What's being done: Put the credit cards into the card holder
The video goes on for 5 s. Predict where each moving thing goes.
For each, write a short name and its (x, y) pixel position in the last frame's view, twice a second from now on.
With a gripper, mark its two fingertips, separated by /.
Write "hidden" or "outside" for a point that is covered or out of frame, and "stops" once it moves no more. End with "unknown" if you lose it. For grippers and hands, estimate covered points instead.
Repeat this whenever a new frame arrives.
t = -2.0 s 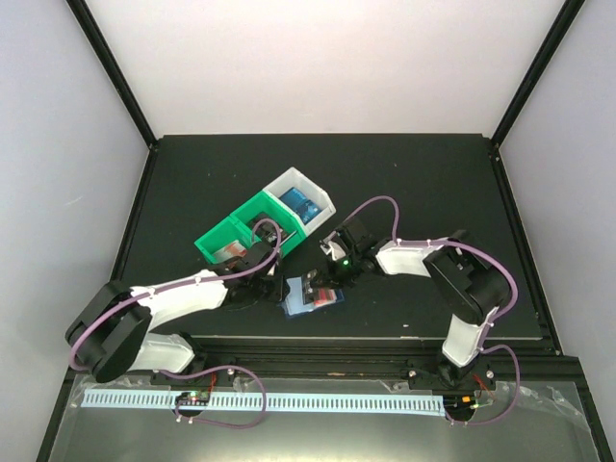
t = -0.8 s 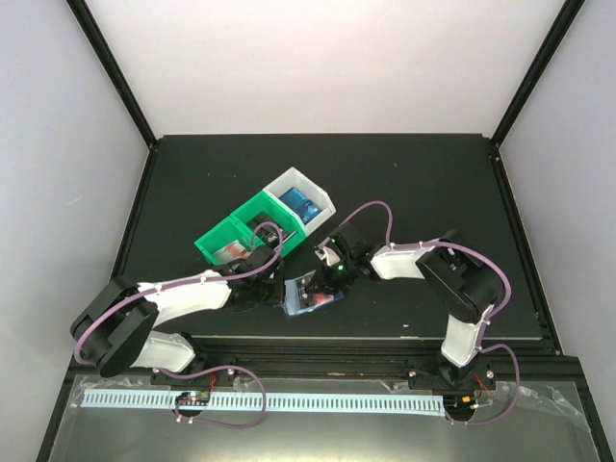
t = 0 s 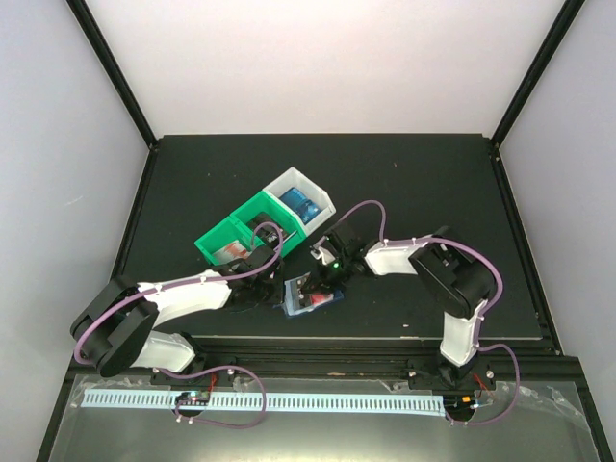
black credit card: (302, 292) (304, 293) (311, 294) (309, 294) (312, 292) stops
red credit card: (321, 290) (324, 290) (332, 288) stops
left gripper: (283, 299)/(285, 288) (285, 299)/(287, 288) (287, 299)/(289, 288) (287, 299)/(289, 288) (287, 299)/(289, 287) (291, 295)/(295, 285) (295, 287)/(300, 277) (300, 286)/(307, 277) (306, 290)/(311, 283) (308, 290)/(313, 285) (311, 291)/(314, 286)
right gripper: (302, 292)/(300, 288) (300, 292)/(298, 287) (306, 291)/(303, 285) (303, 294)/(300, 288) (313, 294)/(308, 284) (320, 296)/(313, 283) (321, 297)/(314, 284) stops

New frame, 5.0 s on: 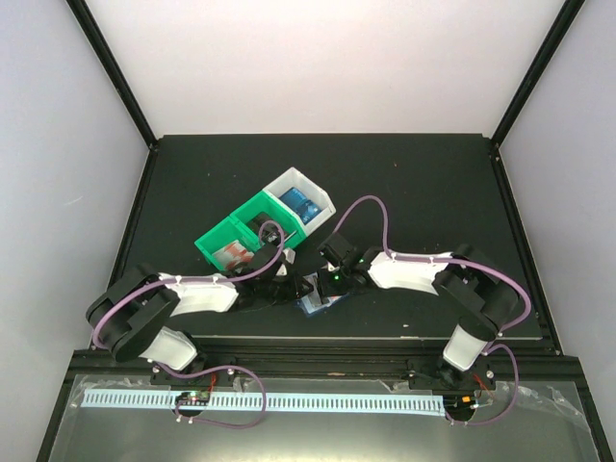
blue card holder: (323, 290) (323, 289) (321, 288) (317, 288) (312, 290) stops
left gripper: (311, 291)/(314, 286) (311, 291)/(314, 286) (309, 288)/(311, 283) (316, 285)/(317, 280) (327, 281)/(328, 276) (320, 271)/(322, 265) (310, 256)/(315, 247) (301, 244)/(309, 233) (294, 248)/(301, 239) (289, 249)/(296, 242) (286, 249)/(292, 242)
right gripper: (323, 301)/(318, 287) (324, 300)/(320, 286) (340, 291)/(335, 276) (337, 288)/(332, 274) (334, 289)/(331, 275) (350, 284)/(347, 263) (350, 279)/(342, 260) (350, 276)/(338, 257) stops

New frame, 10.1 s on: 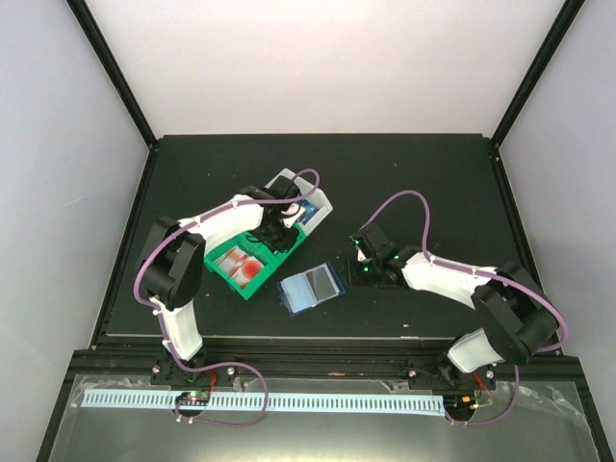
black credit card: hidden hidden hidden (280, 229) (293, 209) (305, 211) (311, 218) (325, 259) (323, 279) (318, 279) (316, 284)
left gripper: (283, 250)/(287, 246) (283, 248)/(286, 245) (282, 246)/(285, 244) (281, 236)/(284, 233) (288, 216)/(288, 212) (298, 218)/(298, 214) (288, 232)/(292, 223) (293, 275)/(298, 267) (295, 296)/(301, 289) (291, 298)/(296, 292) (288, 303)/(290, 292)
right gripper: (349, 282)/(338, 259) (349, 283)/(338, 260) (349, 283)/(338, 260) (346, 275)/(335, 254) (325, 236)/(322, 226) (308, 218)/(308, 214) (315, 224)/(315, 220) (326, 262)/(325, 258) (326, 283)/(325, 279) (317, 280)/(316, 277) (316, 285)/(315, 281)

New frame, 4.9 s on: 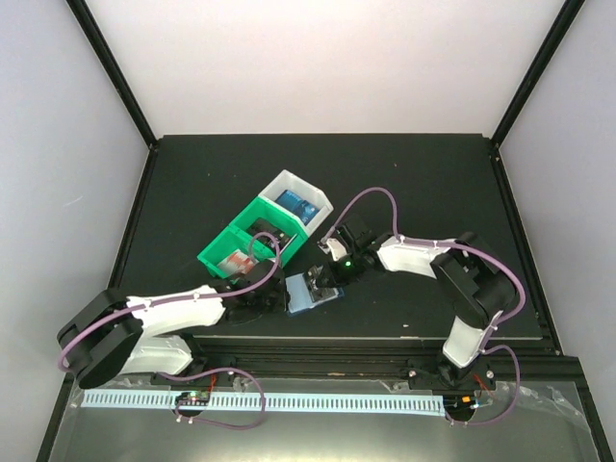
black credit card: (317, 283) (315, 287) (312, 289) (310, 291) (307, 292) (304, 293) (299, 295) stops
right gripper: (317, 284)/(316, 280) (314, 288)/(313, 284) (313, 290)/(312, 286) (309, 291)/(308, 287) (306, 293)/(305, 290) (303, 296)/(302, 292) (306, 295)/(305, 291) (305, 295)/(303, 290) (302, 295)/(300, 288) (311, 301)/(304, 282) (310, 302)/(302, 281)

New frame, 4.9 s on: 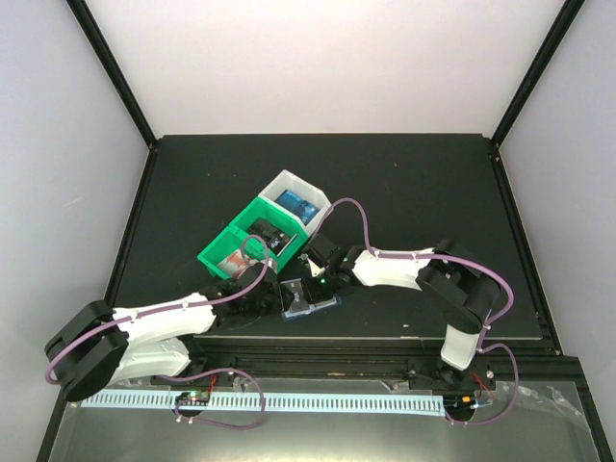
left gripper: (287, 308)/(295, 295) (287, 308)/(295, 295) (287, 308)/(295, 295) (289, 306)/(296, 295) (292, 304)/(299, 294) (304, 296)/(311, 287) (317, 289)/(322, 281) (329, 281)/(334, 274) (317, 260)/(324, 252) (298, 243)/(306, 233) (296, 245)/(305, 236)
right gripper: (310, 302)/(302, 281) (310, 302)/(302, 281) (310, 302)/(302, 281) (310, 302)/(302, 281) (311, 302)/(304, 281) (325, 300)/(318, 277) (338, 297)/(332, 274) (352, 295)/(347, 271) (358, 290)/(353, 266) (355, 286)/(351, 263) (353, 286)/(349, 264)

